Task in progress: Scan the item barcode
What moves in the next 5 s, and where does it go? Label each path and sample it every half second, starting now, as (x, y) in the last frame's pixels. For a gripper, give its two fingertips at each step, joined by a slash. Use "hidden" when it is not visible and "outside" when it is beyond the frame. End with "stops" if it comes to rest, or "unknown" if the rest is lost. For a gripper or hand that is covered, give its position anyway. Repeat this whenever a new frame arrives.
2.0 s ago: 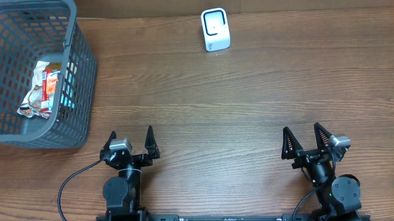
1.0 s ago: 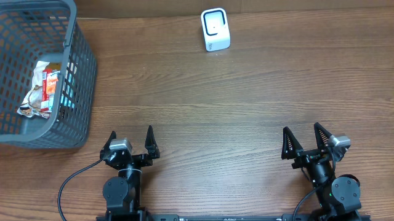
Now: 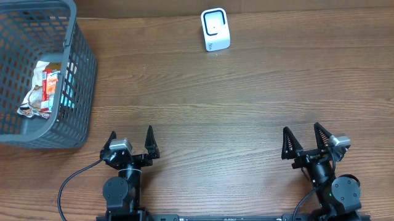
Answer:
robot's left gripper: (117, 132)/(148, 128) (117, 132)/(148, 128) (117, 132)/(148, 128) (117, 132)/(148, 128) (115, 131)/(146, 127) (122, 134)/(155, 133) (127, 137)/(161, 139) (104, 81)/(143, 80) (14, 57)/(55, 45) (9, 82)/(44, 68) (31, 92)/(61, 81)

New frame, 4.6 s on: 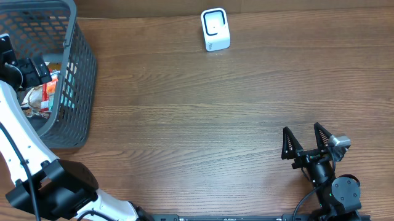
teal plastic packet: (60, 92) (60, 92) (60, 92) (60, 92) (57, 88) (39, 72) (22, 57) (46, 58) (88, 67) (153, 96) (208, 118)
small orange tissue pack: (54, 83) (54, 83) (54, 83) (54, 83) (50, 77) (31, 60) (12, 44) (36, 44) (77, 53) (150, 85) (207, 110)
robot's left gripper: (13, 84)/(47, 71) (37, 95)/(65, 84) (54, 100)/(79, 90) (55, 99)/(80, 90) (61, 98)/(79, 92) (62, 97)/(76, 92) (23, 66)/(40, 59) (9, 54)/(31, 46) (81, 67)/(103, 63) (169, 85)/(187, 89) (199, 120)/(215, 125)

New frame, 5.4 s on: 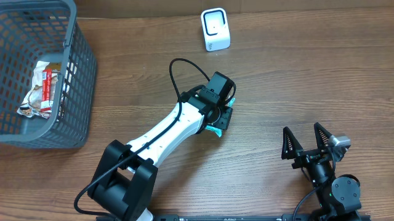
teal plastic packet: (217, 115) (217, 115) (217, 115) (217, 115) (217, 115) (217, 115) (217, 115) (221, 115) (224, 114) stops
small orange tissue pack: hidden hidden hidden (219, 107) (219, 107) (219, 107) (219, 107) (223, 106) (226, 106) stops
robot's left gripper: (210, 115)/(226, 120) (205, 115)/(233, 122) (208, 106)/(237, 113) (184, 85)/(206, 86) (169, 102)/(169, 102) (191, 123)/(191, 123) (201, 122)/(201, 122) (208, 126)/(208, 126) (214, 126)/(214, 126) (210, 126)/(211, 126) (166, 83)/(188, 80)

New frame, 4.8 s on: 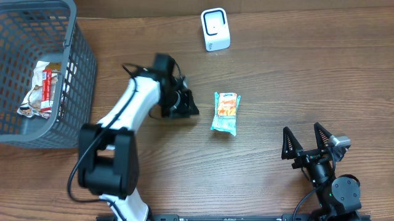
robot's left gripper: (191, 114)/(196, 112) (131, 43)/(165, 39) (138, 65)/(169, 62) (180, 88)/(210, 90) (186, 92)/(186, 92) (161, 100)/(191, 99) (153, 99)/(183, 98) stops
robot's right gripper: (287, 129)/(315, 125) (287, 129)/(315, 125) (287, 129)/(315, 125) (287, 129)/(315, 125) (287, 129)/(315, 125) (287, 128)/(315, 124) (286, 131)/(311, 130) (282, 99)/(311, 102) (221, 89)/(246, 90) (209, 96)/(243, 94) (206, 102)/(236, 99)

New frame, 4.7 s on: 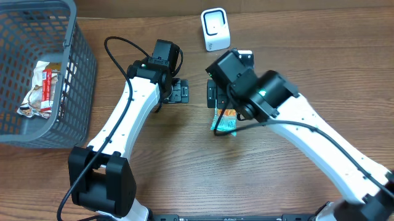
small orange tissue pack: (227, 105) hidden hidden (227, 105) (228, 104) (228, 104) (228, 104) (229, 103) (239, 99) (271, 87) (262, 95)
robot's right gripper: (216, 93)/(251, 93) (214, 100)/(221, 100) (210, 101)/(219, 101) (213, 109)/(223, 107) (217, 108)/(227, 106) (220, 103)/(229, 102) (219, 103)/(228, 102) (225, 107)/(228, 106) (234, 100)/(234, 100) (270, 78)/(270, 78) (259, 92)/(259, 92)

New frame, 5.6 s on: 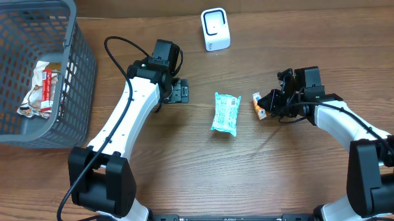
teal plastic packet: (225, 114) (225, 114) (225, 114) (225, 114) (225, 114) (225, 114) (225, 114) (225, 114) (224, 112) (221, 110) (206, 121)
robot's right gripper: (260, 103)/(261, 103) (260, 102)/(264, 104) (258, 104)/(271, 108) (252, 108)/(267, 110) (252, 108)/(266, 108) (253, 104)/(271, 104) (249, 81)/(268, 83) (232, 110)/(248, 112) (226, 120)/(232, 120) (227, 116)/(229, 116) (209, 128)/(210, 127)

